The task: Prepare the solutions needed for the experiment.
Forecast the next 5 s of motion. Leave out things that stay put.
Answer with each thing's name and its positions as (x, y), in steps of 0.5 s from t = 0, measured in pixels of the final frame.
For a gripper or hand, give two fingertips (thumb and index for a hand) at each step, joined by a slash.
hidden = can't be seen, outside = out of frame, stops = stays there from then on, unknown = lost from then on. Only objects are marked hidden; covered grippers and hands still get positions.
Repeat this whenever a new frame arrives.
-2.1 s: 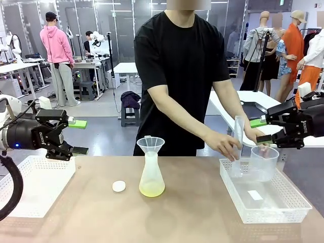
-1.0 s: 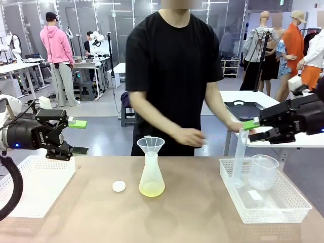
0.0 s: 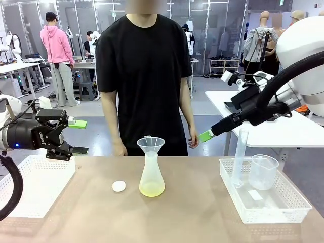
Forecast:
clear plastic funnel: (151, 150) (151, 150) (151, 150) (151, 150) (151, 150) (151, 150) (151, 150) (151, 150) (151, 150) (152, 146) (155, 134)
hand on the left: (126, 154)/(123, 159) (131, 153)/(128, 158) (136, 153)/(133, 157) (133, 153)/(129, 157) (134, 153)/(129, 157) (134, 153)/(130, 157) (134, 153)/(129, 157) (133, 153)/(129, 157) (134, 153)/(130, 157) (135, 153)/(131, 157) (136, 153)/(133, 157)
hand on the right: (192, 142)/(190, 147) (197, 145)/(195, 150) (201, 147)/(199, 153) (194, 149)/(194, 154) (195, 148)/(195, 153) (194, 147)/(193, 151) (193, 146)/(192, 151) (192, 146)/(191, 151) (193, 148)/(192, 153) (194, 148)/(194, 153) (195, 149)/(195, 154)
robot's right gripper: (209, 136)/(202, 138) (209, 133)/(203, 136) (184, 128)/(185, 138) (176, 125)/(178, 136) (173, 125)/(177, 136) (161, 131)/(169, 141) (157, 140)/(167, 149) (157, 149)/(161, 152) (157, 149)/(158, 150) (158, 147)/(159, 148) (158, 136)/(158, 136)

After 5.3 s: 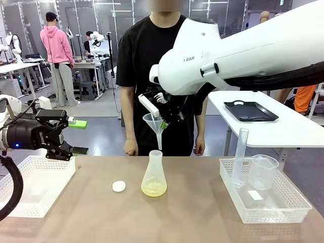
clear plastic funnel: (156, 127) (174, 117) (192, 131) (224, 151) (244, 164) (249, 168) (263, 179) (264, 180) (259, 179) (261, 180) (262, 180)
conical flask with yellow liquid: (154, 175) (154, 177) (154, 177) (154, 177) (154, 177) (154, 177) (154, 177) (153, 171) (149, 164) (151, 160) (152, 157)
white screw cap: (119, 186) (119, 186) (119, 186) (119, 186) (119, 186) (119, 186) (119, 186) (119, 186) (119, 186) (119, 186) (131, 157)
hand on the left: (137, 153)/(134, 156) (141, 152)/(138, 155) (137, 153)/(134, 156) (136, 153)/(133, 156) (133, 153)/(130, 156) (122, 154)/(118, 157) (111, 154)/(108, 158) (114, 154)/(110, 159) (116, 155)/(112, 161) (122, 167)/(112, 176) (134, 147)/(128, 157)
hand on the right: (196, 149)/(195, 154) (194, 149)/(194, 154) (200, 146)/(199, 150) (198, 147)/(197, 152) (196, 149)/(196, 154) (179, 151)/(186, 158) (151, 155)/(163, 165) (149, 151)/(156, 160) (147, 143)/(150, 154) (147, 139)/(150, 149) (147, 137)/(150, 147)
robot's right gripper: (162, 127)/(163, 128) (180, 117)/(180, 118) (201, 133)/(201, 133) (234, 158)/(235, 158) (255, 164)/(255, 165) (254, 165)/(254, 166) (271, 179)/(271, 180) (271, 178)/(271, 178) (264, 180)/(265, 182) (264, 177)/(266, 184) (267, 172)/(269, 181)

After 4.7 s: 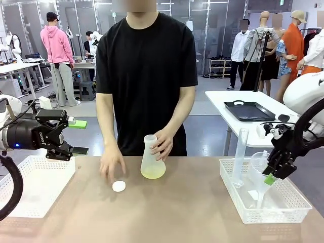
clear plastic funnel: (262, 180) (262, 181) (262, 181) (262, 181) (260, 181) (257, 183) (253, 184) (252, 185) stops
conical flask with yellow liquid: (152, 158) (151, 156) (149, 152) (149, 152) (148, 157) (143, 167) (137, 177) (135, 181) stops
white screw cap: (119, 186) (140, 137) (147, 131) (147, 132) (146, 137) (141, 146) (136, 156) (133, 160) stops
hand on the left: (125, 173)/(112, 183) (140, 130)/(138, 141) (148, 126)/(147, 135) (150, 126)/(149, 131) (146, 129)/(147, 132) (143, 140)/(140, 146) (140, 151)/(134, 160) (135, 155)/(129, 165) (130, 155)/(124, 164) (124, 155)/(120, 162) (124, 155)/(120, 162)
hand on the right: (148, 138)/(151, 148) (147, 137)/(149, 146) (144, 135)/(146, 142) (144, 135)/(146, 142) (151, 137)/(153, 145) (166, 141)/(167, 148) (181, 144)/(182, 150) (185, 144)/(186, 149) (182, 141)/(183, 146) (179, 138)/(180, 143) (178, 140)/(178, 144)
robot's right gripper: (265, 175)/(267, 183) (268, 170)/(270, 180) (265, 172)/(268, 182) (263, 178)/(264, 185) (262, 180)/(263, 180) (263, 177)/(263, 178) (254, 181)/(255, 182) (253, 179)/(255, 184) (258, 172)/(262, 182) (265, 169)/(270, 180) (264, 170)/(269, 181)

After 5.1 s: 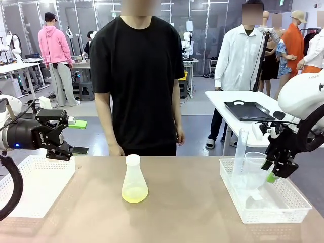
clear plastic funnel: (253, 187) (253, 187) (253, 187) (253, 187) (253, 187) (253, 187) (251, 185) (242, 160) (230, 126) (223, 106) (237, 104)
clear graduated cylinder: (240, 158) (240, 158) (240, 158) (240, 158) (240, 158) (240, 158) (239, 157) (231, 135) (219, 108) (213, 93) (228, 91)
clear plastic beaker: (256, 169) (256, 169) (256, 169) (256, 169) (256, 169) (256, 169) (255, 168) (246, 145) (232, 116) (223, 101) (236, 98)
white perforated plastic basket: (264, 191) (264, 191) (264, 191) (264, 191) (264, 191) (264, 191) (262, 189) (247, 162) (229, 127) (223, 108) (237, 106)
hand on the left: (124, 155)/(120, 162) (131, 154)/(127, 162) (133, 154)/(129, 161) (139, 154)/(135, 160) (169, 147)/(169, 152) (222, 163)/(227, 171) (254, 188)/(264, 202) (245, 169)/(252, 180) (227, 130)/(228, 137) (224, 108)/(225, 114) (242, 104)/(243, 110)
hand on the right: (178, 140)/(178, 145) (184, 141)/(183, 145) (186, 142)/(186, 146) (188, 141)/(189, 146) (196, 140)/(200, 144) (215, 144)/(224, 148) (229, 149)/(235, 153) (227, 130)/(231, 134) (217, 103)/(220, 108) (210, 91)/(213, 95) (224, 90)/(227, 94)
robot's right gripper: (264, 170)/(269, 181) (264, 170)/(269, 181) (264, 170)/(269, 181) (268, 169)/(272, 179) (276, 163)/(278, 170) (268, 163)/(271, 169) (240, 151)/(243, 151) (234, 152)/(236, 149) (230, 151)/(234, 145) (233, 146)/(235, 133) (233, 146)/(235, 133)

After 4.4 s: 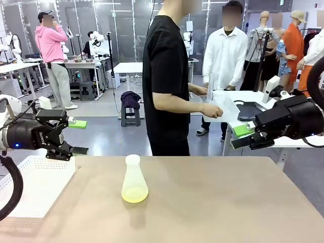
clear plastic funnel: (220, 107) (234, 105) (245, 103) (245, 104) stops
clear graduated cylinder: (210, 93) (225, 92) (237, 91) (239, 92) (241, 93) stops
clear plastic beaker: (220, 101) (234, 99) (245, 97) (246, 99) (248, 101) stops
white perforated plastic basket: (220, 108) (235, 106) (246, 105) (247, 106) stops
hand on the left: (220, 109)/(222, 115) (238, 105)/(240, 111) (250, 102)/(252, 108) (240, 106)/(240, 112) (229, 110)/(229, 116) (224, 113)/(223, 119) (228, 115)/(226, 121) (232, 117)/(230, 123) (221, 130)/(218, 135) (209, 142)/(205, 146) (208, 140)/(204, 144)
hand on the right: (208, 91)/(211, 95) (221, 90)/(225, 94) (232, 90)/(236, 93) (233, 94)/(237, 95) (233, 97)/(238, 96) (231, 99)/(236, 97) (226, 100)/(230, 98) (220, 100)/(223, 98) outside outside outside
robot's left gripper: (86, 127)/(88, 150) (86, 127)/(88, 150) (87, 130)/(89, 146) (92, 132)/(92, 143) (91, 132)/(91, 143) (107, 149)/(100, 141) (112, 155)/(106, 145) (113, 158)/(107, 146) (118, 176)/(118, 160) (127, 175)/(128, 159) (134, 175)/(136, 160)

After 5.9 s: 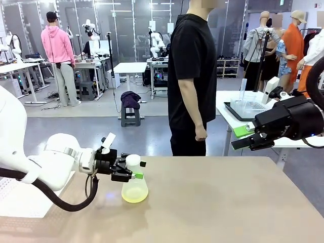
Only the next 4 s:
conical flask with yellow liquid: (135, 181) (133, 181) (131, 180) (123, 176) (109, 169) (79, 160) (45, 159) (35, 164) (38, 170)
white screw cap: (133, 160) (132, 160) (131, 159) (122, 154) (107, 147) (76, 137) (39, 137) (27, 142) (31, 148)
hand on the left: (206, 136)/(203, 140) (206, 136)/(203, 141) (205, 138)/(201, 143) (204, 138)/(199, 143) (203, 138)/(197, 143) (200, 138)/(196, 144) (192, 142)/(196, 146) (194, 142)/(195, 146) (199, 139)/(195, 145)
robot's left gripper: (145, 174)/(147, 166) (146, 170)/(146, 169) (146, 169)/(147, 165) (141, 166)/(141, 166) (132, 159)/(133, 156) (92, 144)/(93, 141) (56, 143)/(56, 140) (41, 147)/(39, 144) (49, 152)/(48, 149)

